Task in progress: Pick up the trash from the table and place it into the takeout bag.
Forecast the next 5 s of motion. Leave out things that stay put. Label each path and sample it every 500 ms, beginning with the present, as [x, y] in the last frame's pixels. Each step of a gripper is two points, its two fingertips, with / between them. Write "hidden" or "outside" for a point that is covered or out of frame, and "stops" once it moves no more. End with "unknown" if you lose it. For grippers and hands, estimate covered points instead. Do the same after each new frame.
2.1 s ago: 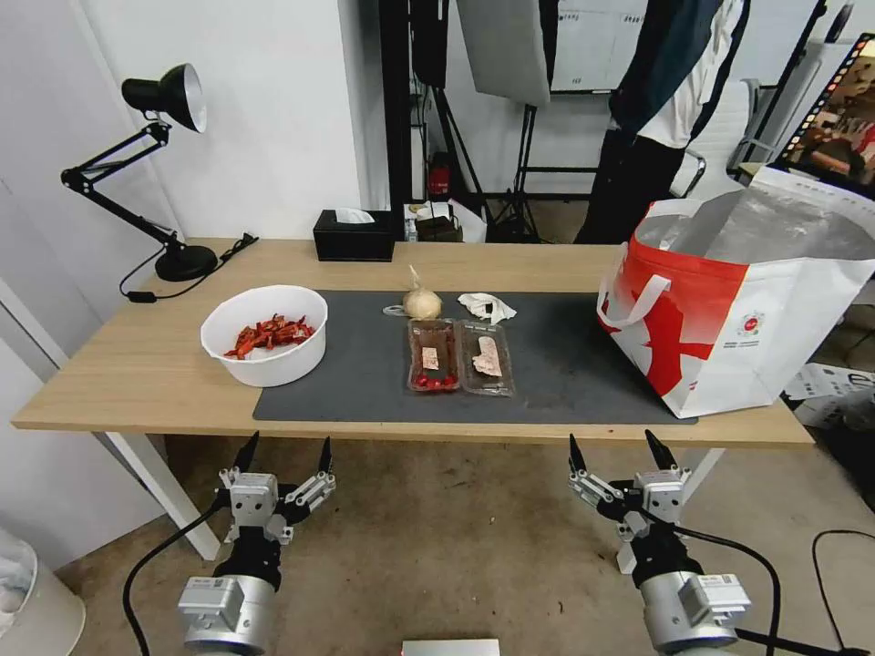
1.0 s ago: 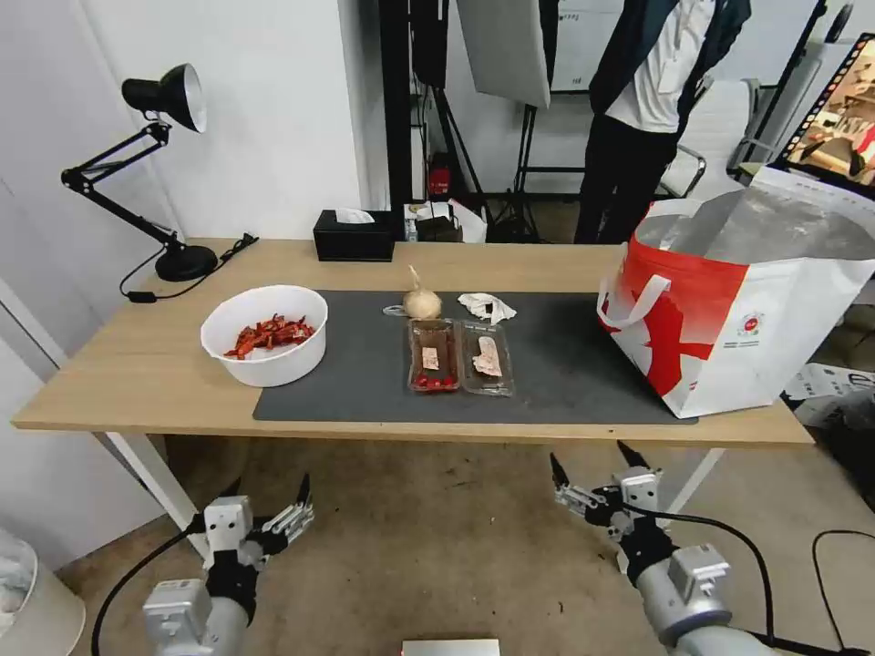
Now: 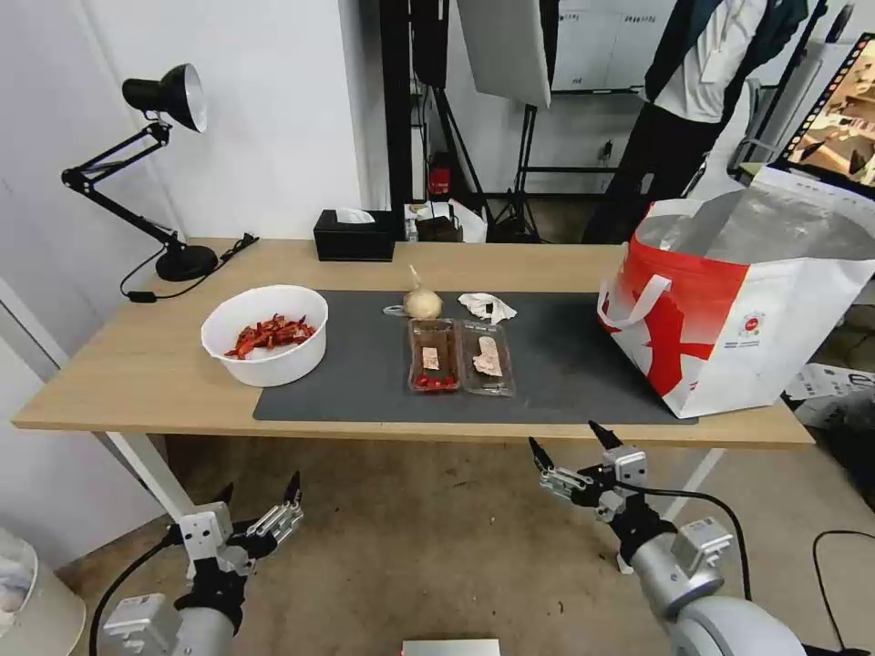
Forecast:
clear plastic clamshell container: [459, 357] [459, 357] [459, 357] [459, 357] [459, 357] [458, 355] [441, 354] [428, 354] [422, 357] stops
robot's left gripper: [228, 488]/[297, 474] [229, 481]/[297, 468] [228, 483]/[295, 468] [228, 485]/[295, 470] [226, 484]/[292, 468] [224, 483]/[289, 467] [222, 485]/[288, 469] [215, 485]/[282, 468] stops
robot's right gripper: [593, 425]/[533, 440] [584, 411]/[532, 405] [494, 397]/[477, 351] [482, 399]/[464, 352] [480, 399]/[461, 352] [487, 391]/[470, 343] [496, 356]/[476, 313] [449, 339]/[423, 301] [451, 364]/[426, 322] [426, 289]/[393, 265] [405, 301]/[391, 311]

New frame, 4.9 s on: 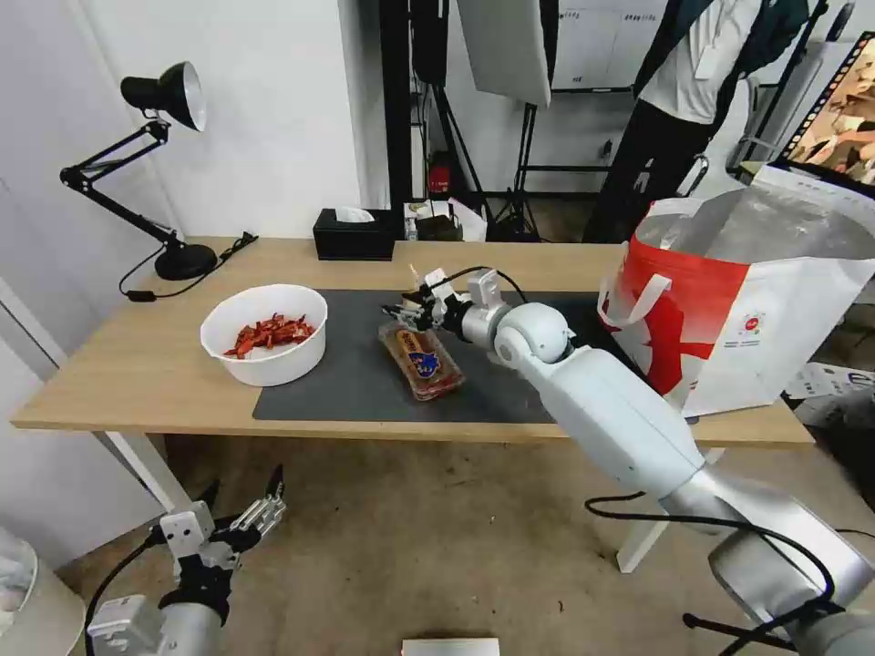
robot's left gripper: [214, 485]/[280, 467] [219, 485]/[284, 468] [223, 481]/[287, 465] [218, 471]/[282, 456] [227, 461]/[288, 448] [269, 429]/[312, 411] [298, 404]/[321, 373] [323, 380]/[347, 349] [350, 375]/[374, 344] [385, 376]/[411, 344] [398, 375]/[425, 344]
robot's right gripper: [406, 297]/[388, 309] [399, 320]/[399, 320] [408, 328]/[408, 328] [400, 336]/[400, 336] [404, 339]/[404, 340] [408, 340]/[408, 340] [414, 340]/[414, 340] [418, 338]/[418, 338] stops

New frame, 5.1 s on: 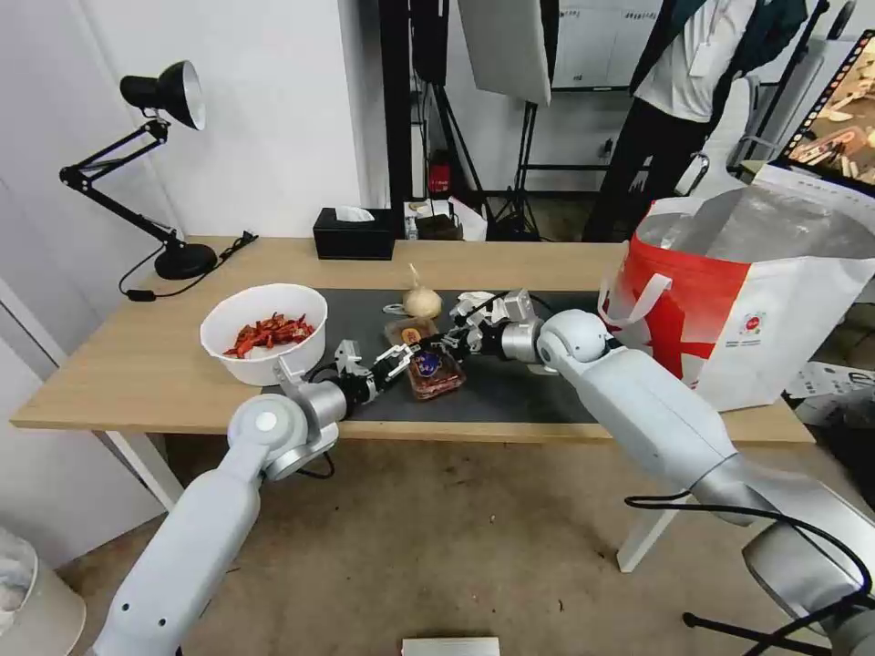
clear plastic clamshell container: [424, 358] [425, 357] [433, 355] [435, 355] [429, 350] [414, 321] [419, 258] [494, 196] [623, 144] [700, 144] [725, 198]
robot's left gripper: [401, 375]/[427, 344] [413, 372]/[435, 347] [424, 369]/[432, 360] [433, 370]/[433, 370] [426, 367]/[426, 367] [410, 338]/[410, 337] [407, 275]/[407, 275] [491, 223]/[491, 222] [636, 162]/[636, 161] [676, 188]/[677, 188] [696, 209]/[696, 209]
robot's right gripper: [423, 341]/[422, 341] [426, 339]/[426, 339] [427, 341]/[427, 341] [434, 337]/[434, 337] [435, 281]/[429, 282] [537, 284]/[504, 294] [592, 370]/[537, 392] [592, 412]/[533, 427] [602, 424]/[541, 435] [599, 417]/[538, 428] [598, 417]/[538, 428]

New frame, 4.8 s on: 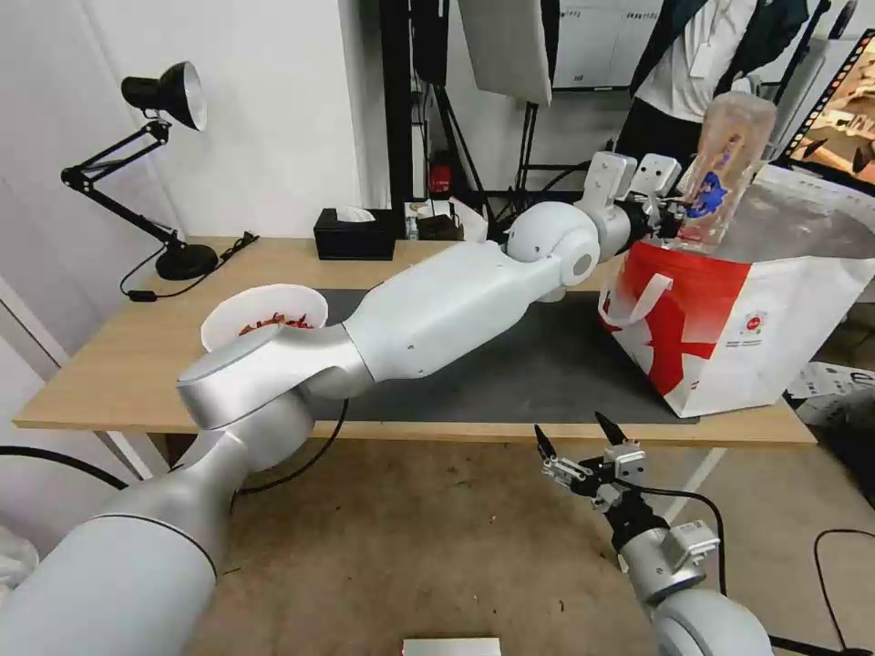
clear plastic clamshell container: [722, 171] [729, 239] hidden hidden hidden hidden hidden hidden hidden hidden hidden
robot's left gripper: [688, 204]/[688, 204] [697, 206]/[714, 212] [651, 188]/[709, 206] [462, 252]/[517, 266] [355, 342]/[408, 357] [285, 431]/[346, 442] [283, 439]/[344, 447] [284, 440]/[344, 447] [285, 437]/[346, 444] [284, 441]/[344, 448] [281, 446]/[340, 453]
robot's right gripper: [598, 416]/[538, 428] [597, 416]/[537, 428] [614, 413]/[551, 422] [619, 404]/[555, 413] [641, 397]/[573, 406] [670, 427]/[599, 430] [655, 439]/[586, 445] [645, 439]/[577, 445] [605, 389]/[545, 397] [571, 294]/[520, 304] [525, 267]/[479, 277]

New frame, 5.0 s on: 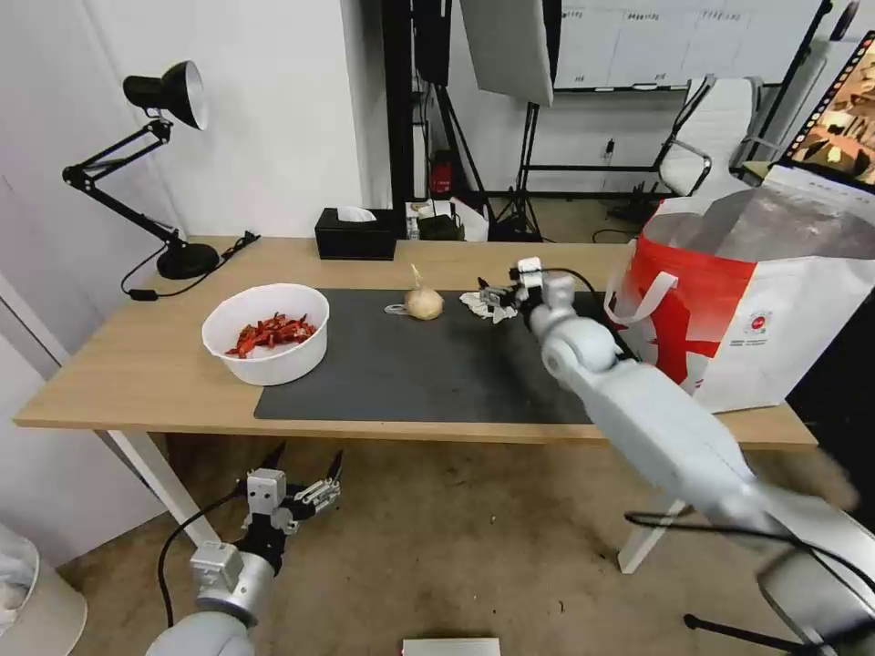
crumpled white tissue: [487, 306] [487, 306] [487, 306] [486, 304] [485, 302] [562, 211] [650, 180] [696, 188] [690, 200] hidden hidden
robot's left gripper: [281, 446]/[340, 453] [278, 445]/[338, 452] [276, 442]/[335, 448] [278, 444]/[337, 451] [280, 445]/[339, 452] [280, 441]/[340, 448] [296, 438]/[355, 446] [301, 435]/[360, 444] [299, 433]/[359, 441] [302, 432]/[362, 441] [289, 422]/[350, 430]
robot's right gripper: [525, 267]/[479, 277] [511, 277]/[468, 286] [516, 298]/[473, 305] [509, 305]/[484, 309] [500, 305]/[498, 305] [539, 233]/[539, 233] [707, 171]/[706, 171] [729, 190]/[720, 189] [757, 193]/[704, 189] [784, 201]/[702, 194] [665, 234]/[595, 235]

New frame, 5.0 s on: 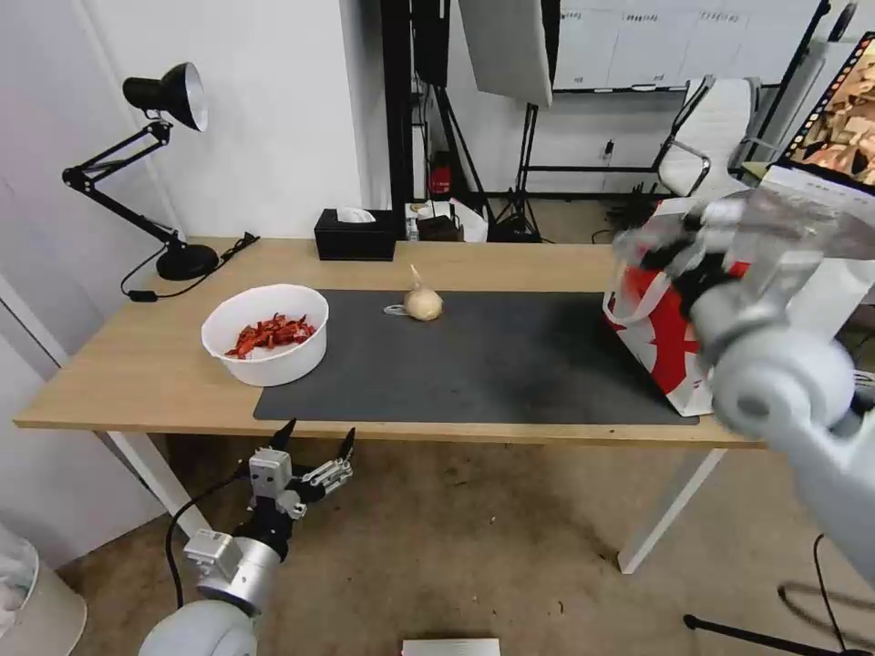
yellow onion: [422, 302] [422, 302] [422, 302] [422, 302] [422, 302] [422, 302] [422, 302] [422, 302] [420, 301] [428, 298] [472, 276]
small clear plastic piece: [398, 310] [398, 310] [398, 310] [398, 310] [398, 310] [398, 310] [398, 310] [397, 310] [395, 310] [403, 309] [445, 297]
robot's left gripper: [289, 422]/[350, 430] [262, 428]/[327, 434] [270, 452]/[334, 459] [272, 453]/[336, 461] [282, 448]/[345, 458] [281, 454]/[342, 463] [277, 457]/[338, 465] [269, 459]/[330, 466] [270, 462]/[331, 469] stops
robot's right gripper: [665, 234]/[595, 235] [608, 359]/[542, 371] [604, 443]/[540, 455] [598, 449]/[535, 459] [562, 394]/[507, 408] [504, 319]/[457, 330] [454, 278]/[409, 286] [439, 280]/[397, 290] [437, 296]/[398, 307] [434, 303]/[418, 307] [469, 282]/[464, 283]

